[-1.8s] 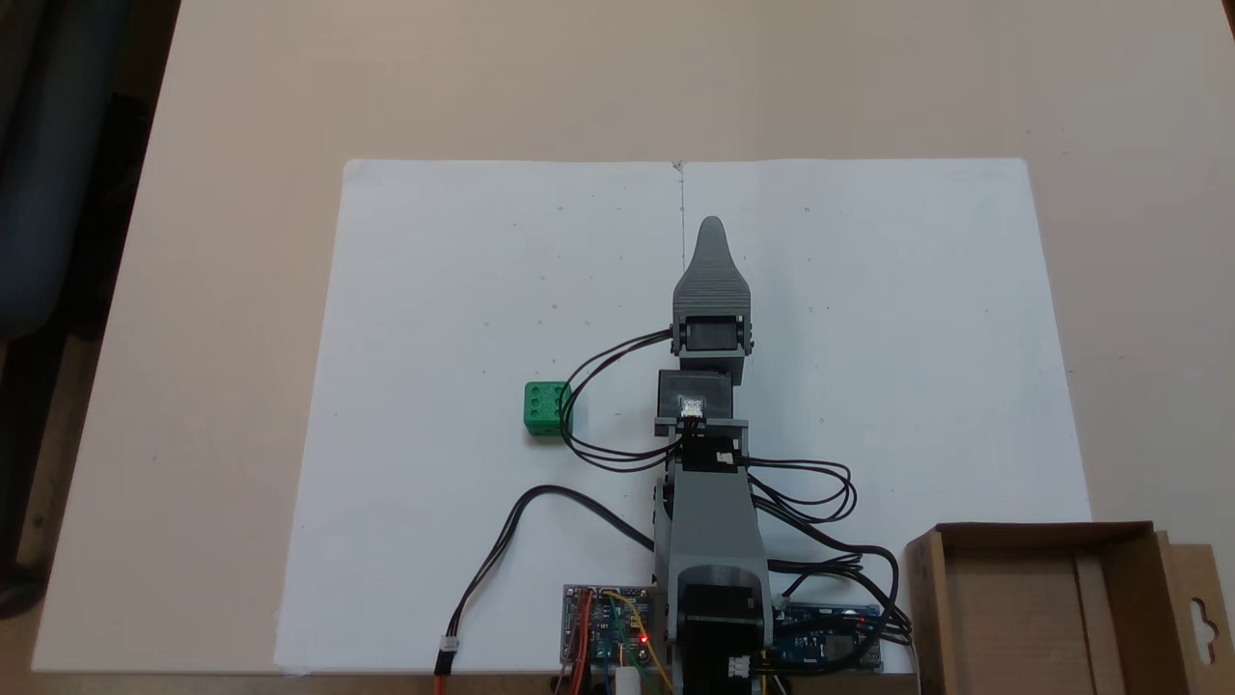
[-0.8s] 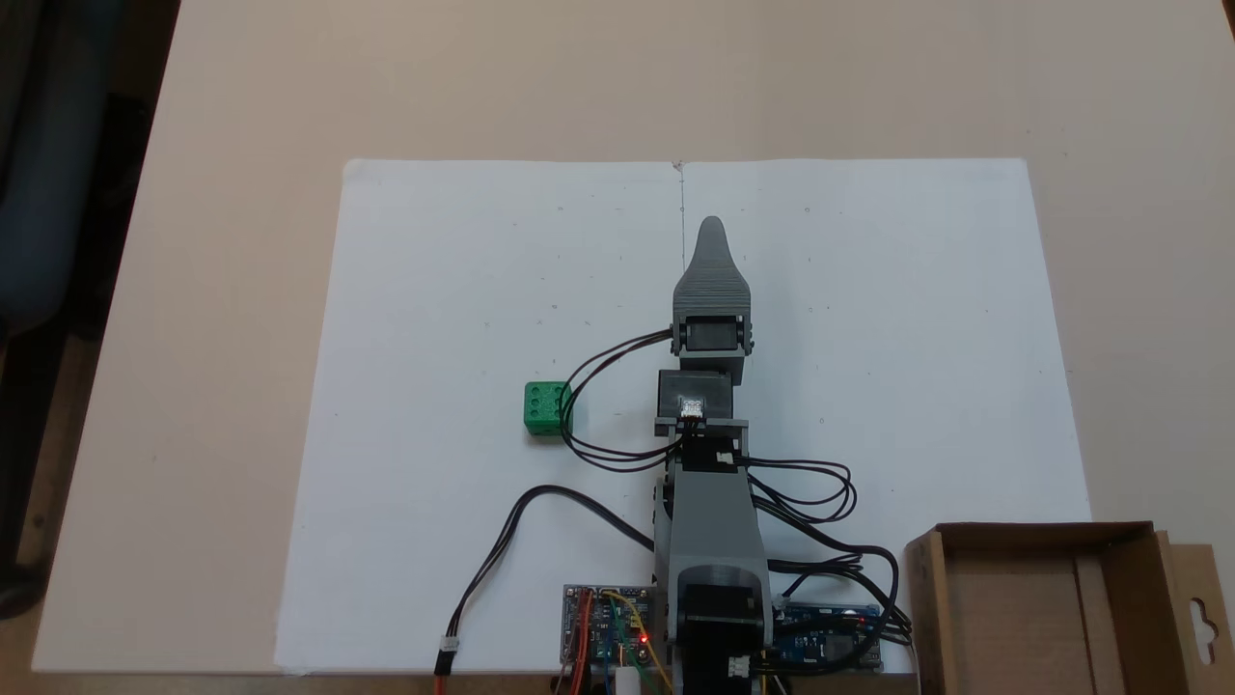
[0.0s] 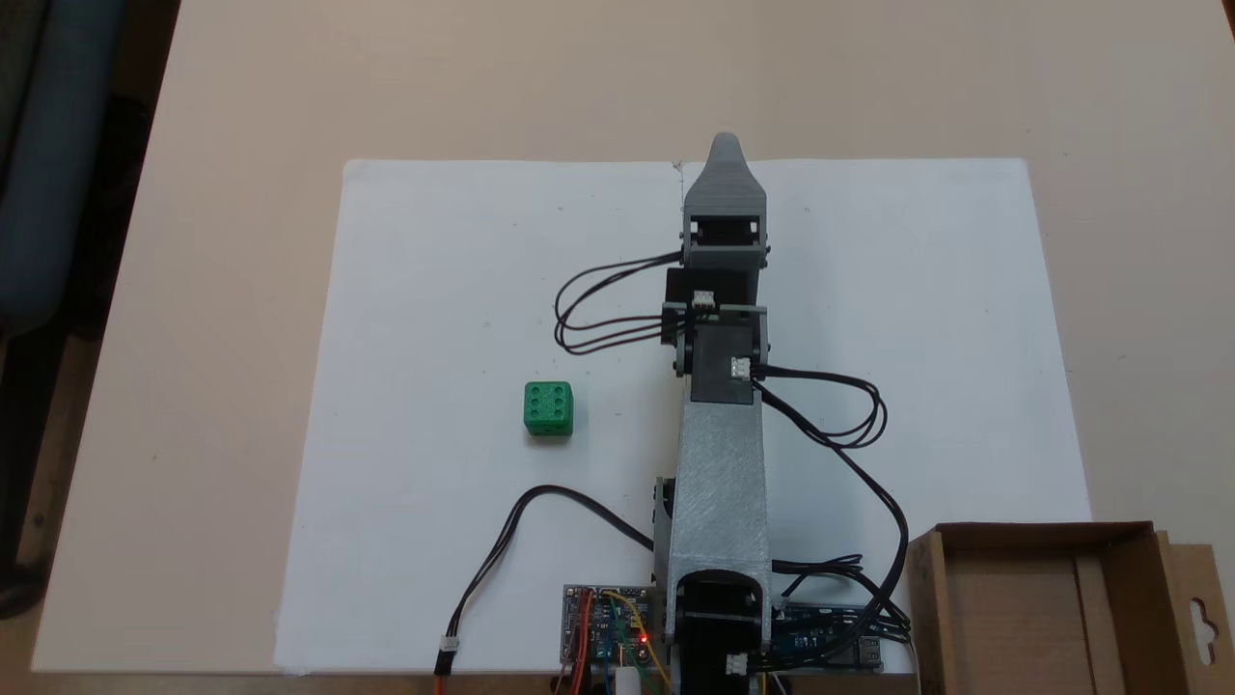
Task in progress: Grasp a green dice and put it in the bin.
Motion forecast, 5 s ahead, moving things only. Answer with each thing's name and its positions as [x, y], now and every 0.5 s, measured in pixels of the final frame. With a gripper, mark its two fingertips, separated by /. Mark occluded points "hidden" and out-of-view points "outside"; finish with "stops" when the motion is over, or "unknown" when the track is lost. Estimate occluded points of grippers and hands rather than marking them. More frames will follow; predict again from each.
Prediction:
gripper: [713, 111]/[708, 172] [652, 146]/[631, 223] [657, 280]/[636, 354] [596, 271]/[581, 344] [545, 261]/[531, 331] [548, 284]/[531, 350] [512, 308]/[505, 376] [532, 326]/[526, 394] [533, 328]/[526, 396] [537, 336]/[530, 403] [545, 351]/[537, 415]

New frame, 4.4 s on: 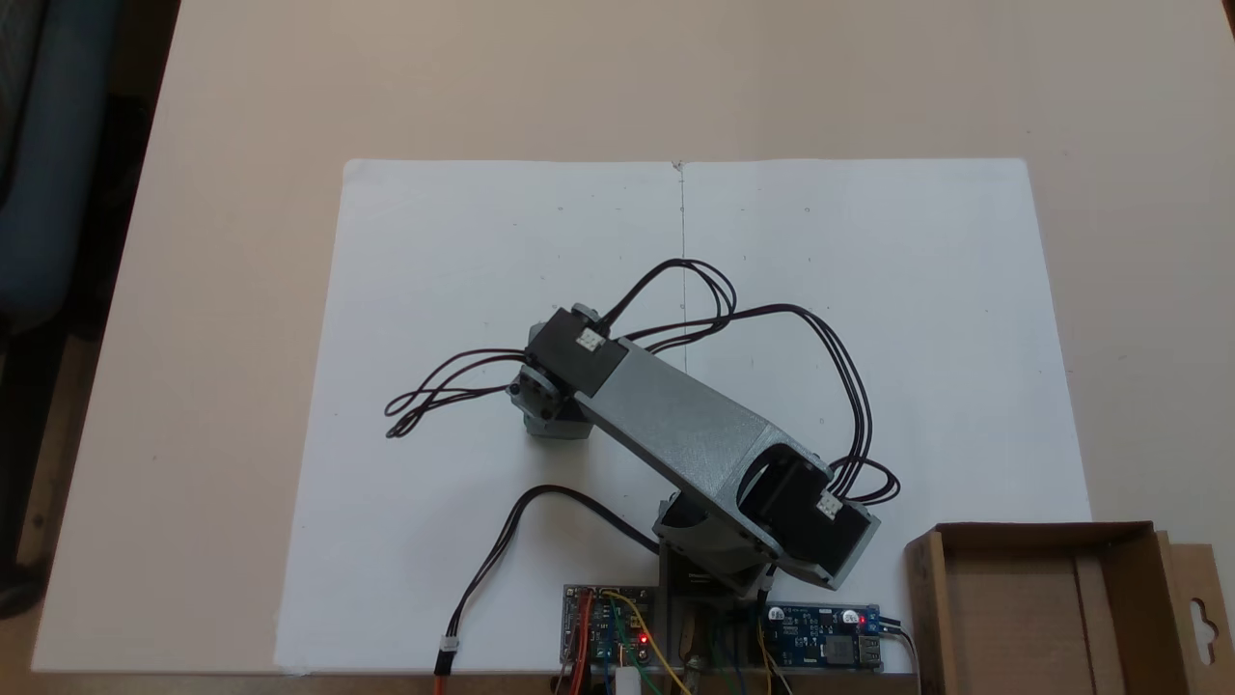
gripper: [537, 336]/[530, 402] [542, 348]/[534, 412] [540, 353]/[530, 415] [535, 358]/[526, 420] [537, 366]/[527, 425] [545, 378]/[537, 436] [544, 404]/[539, 446] [542, 408]/[538, 449] [531, 415]/[528, 447] [557, 305]/[542, 335] [690, 153]/[668, 186]

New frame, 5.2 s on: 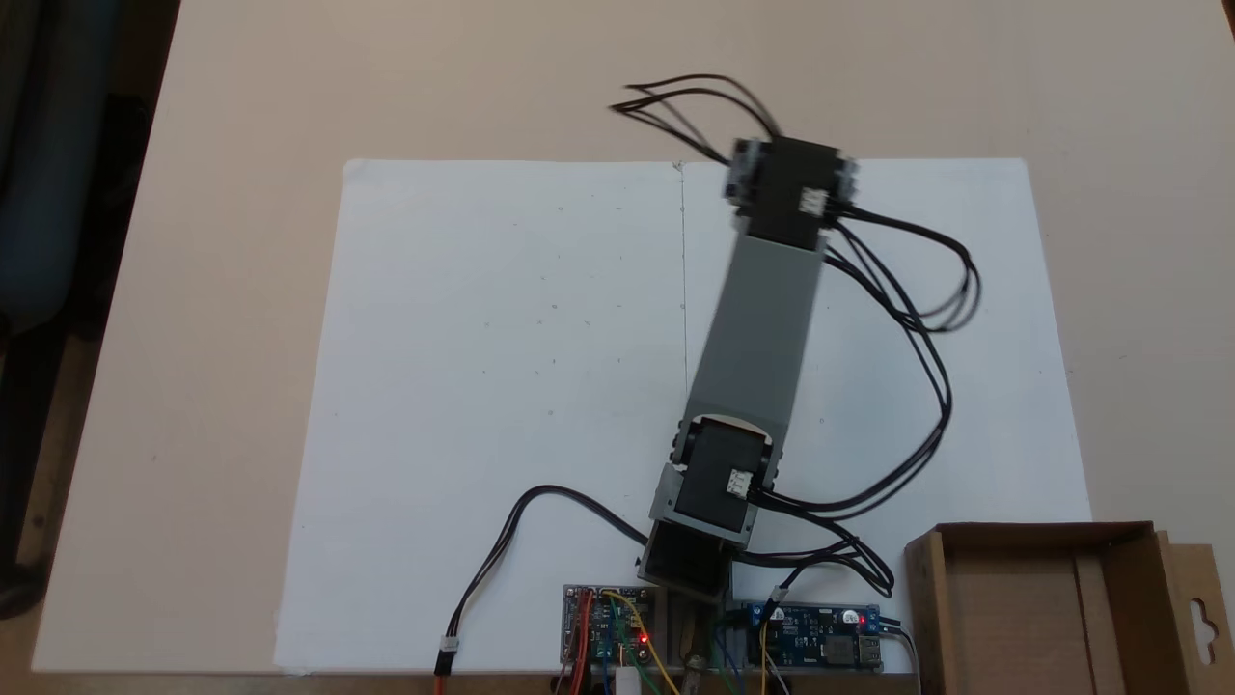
gripper: [817, 168]/[790, 198] [1121, 385]/[1075, 397] [1197, 643]/[1142, 642] [1145, 628]/[1062, 626] [1201, 401]/[1106, 435] [893, 65]/[862, 150] [715, 96]/[714, 175] [691, 163]/[692, 231] [692, 164]/[693, 221] [693, 216]/[693, 262] [698, 223]/[697, 249]

